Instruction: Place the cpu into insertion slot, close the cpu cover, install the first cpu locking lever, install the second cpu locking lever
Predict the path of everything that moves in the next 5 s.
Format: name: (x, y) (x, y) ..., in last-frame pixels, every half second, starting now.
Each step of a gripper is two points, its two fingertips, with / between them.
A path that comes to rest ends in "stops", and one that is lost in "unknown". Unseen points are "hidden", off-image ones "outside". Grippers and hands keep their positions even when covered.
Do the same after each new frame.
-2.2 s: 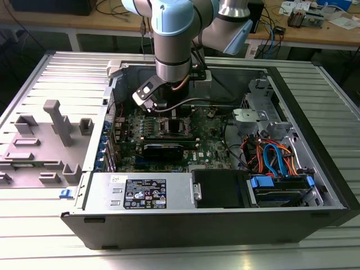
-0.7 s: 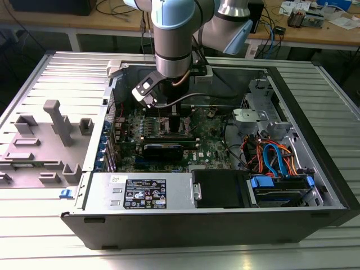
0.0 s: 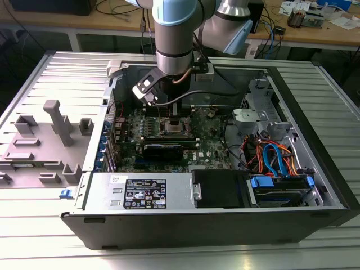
gripper: (174, 126)/(174, 121) (174, 123)/(174, 123) (175, 123)/(175, 123) (175, 123)/(175, 123) (175, 123)/(175, 123) (175, 122)/(175, 122) (175, 121)/(175, 120) (175, 119)/(175, 119) stops

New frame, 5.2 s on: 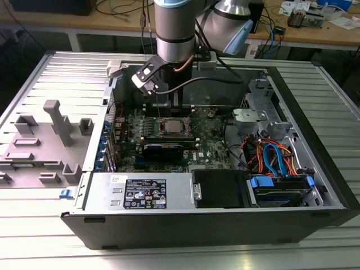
gripper: (175, 116)/(175, 116) (175, 115)/(175, 115) (175, 114)/(175, 114) (175, 114)/(175, 113) (175, 112)/(175, 112) (176, 111)/(176, 111) (176, 110)/(176, 110) (176, 108)/(176, 108) (176, 105)/(176, 105) stops

